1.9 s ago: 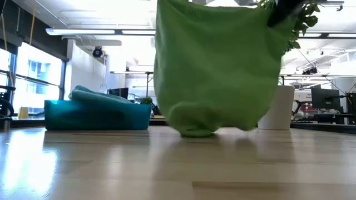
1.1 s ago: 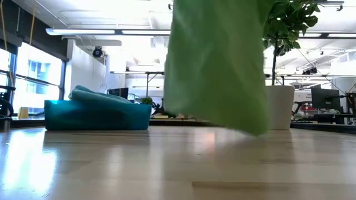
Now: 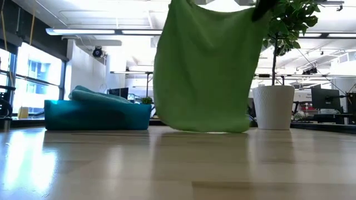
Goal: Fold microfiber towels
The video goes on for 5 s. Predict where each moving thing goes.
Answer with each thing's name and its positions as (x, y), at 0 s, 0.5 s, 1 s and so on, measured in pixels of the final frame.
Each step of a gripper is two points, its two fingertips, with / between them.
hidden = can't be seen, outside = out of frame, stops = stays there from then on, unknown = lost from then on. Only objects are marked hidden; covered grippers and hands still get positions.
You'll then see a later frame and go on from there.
green microfiber towel: (207, 68) (216, 94) (231, 94) (242, 89) (217, 54) (204, 40) (227, 56) (215, 67) (241, 105) (234, 112) (227, 118)
robot's left gripper: outside (184, 17)/(184, 17) (183, 21)/(183, 20) outside outside outside outside outside (184, 40)/(184, 40) (183, 57)/(183, 57) (160, 80)/(160, 80)
robot's right gripper: (252, 20)/(252, 20) (282, 59)/(282, 59) outside (323, 27)/(323, 27) outside outside outside (257, 6)/(257, 6) outside (306, 92)/(306, 92) (255, 99)/(255, 99)

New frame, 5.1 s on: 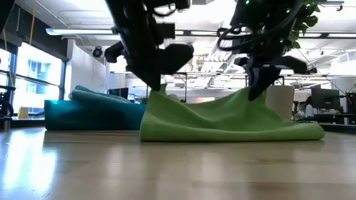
green microfiber towel: (225, 119) (226, 126) (227, 130) (227, 130) (226, 130) (222, 130) (219, 131) (219, 131) (217, 133) stops
robot's left gripper: (158, 85)/(158, 85) (154, 95)/(154, 95) (136, 96)/(140, 99) (168, 97)/(168, 98) (173, 110)/(174, 111) (164, 122)/(167, 123) (173, 123)/(178, 124) (168, 125)/(172, 127) (167, 135)/(173, 137) (169, 137)/(176, 137) (171, 134)/(178, 135)
robot's right gripper: (251, 100)/(251, 100) (252, 120)/(250, 119) (266, 99)/(266, 98) (280, 116)/(287, 119) (297, 131)/(304, 133) (289, 134)/(294, 133) (287, 120)/(293, 120) (286, 120)/(300, 122) (288, 135)/(302, 136) (286, 136)/(299, 137) (289, 136)/(293, 137)

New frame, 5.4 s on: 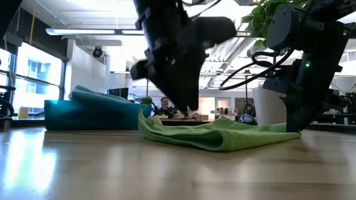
green microfiber towel: (217, 134) (224, 129) (229, 123) (212, 129) (171, 131) (107, 142) (101, 142) (96, 146) stops
robot's left gripper: (185, 107)/(193, 106) (178, 30)/(184, 24) outside outside outside outside outside outside outside outside (37, 70)/(1, 62)
robot's right gripper: (291, 136)/(291, 136) (281, 106)/(281, 106) (257, 87)/(257, 87) (205, 97)/(205, 97) (164, 79)/(164, 79) (82, 103)/(82, 103) (53, 95)/(57, 97) (32, 53)/(74, 80) (94, 73)/(118, 81) (116, 95)/(132, 99) (45, 115)/(86, 117)

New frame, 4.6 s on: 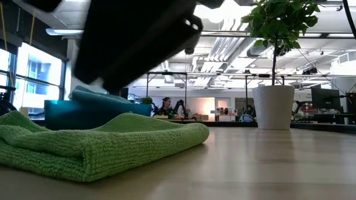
green microfiber towel: (96, 146) (96, 146) (96, 146) (101, 143) (114, 128) (156, 102) (197, 88) (186, 96) (160, 94) (165, 79) (155, 77)
robot's left gripper: outside (32, 94)/outside (34, 153)/outside (50, 154)/(32, 160) (51, 126)/(50, 126) (105, 35)/(105, 35) (193, 42)/(193, 42) (178, 69)/(178, 69) (157, 64)/(158, 64) (159, 48)/(159, 48) (159, 44)/(160, 44)
robot's right gripper: (95, 84)/(116, 92) (49, 116)/(88, 118) (72, 121)/(101, 119) (124, 120)/(138, 116) (213, 71)/(210, 72) (281, 12)/(276, 13) (309, 21)/(306, 28) (310, 59)/(307, 62) (291, 58)/(291, 59) (287, 67)/(288, 69) (291, 66)/(292, 68)

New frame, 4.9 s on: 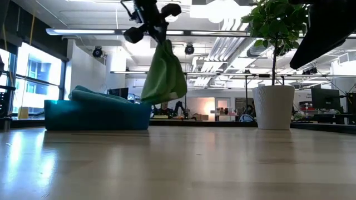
green microfiber towel: (164, 77) (117, 79) (130, 79) (164, 78) (138, 84) (111, 90) (95, 93) stops
robot's left gripper: (162, 44)/(162, 44) (113, 48)/(114, 48) (131, 49)/(131, 49) (143, 48)/(143, 48) (95, 84)/(95, 84) (76, 77)/(76, 77) (53, 78)/(62, 83) (97, 34)/(101, 29) outside outside outside
robot's right gripper: (291, 66)/(292, 68) (291, 65)/(291, 67) (287, 64)/(288, 66) (286, 60)/(286, 64) (283, 62)/(282, 65) (285, 62)/(285, 66) (289, 68)/(288, 71) (284, 43)/(284, 47) (277, 36)/(279, 39) (277, 48)/(279, 52) (280, 75)/(281, 81)

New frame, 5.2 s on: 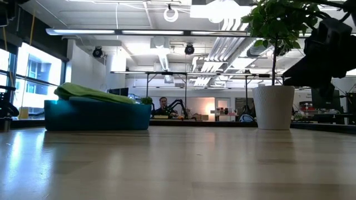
robot's left gripper: outside outside (84, 14)/outside (100, 16)/outside (91, 10)/outside (82, 31)/(77, 20) (75, 45)/(68, 34) stops
robot's right gripper: (283, 77)/(283, 83) (281, 69)/(281, 76) stops

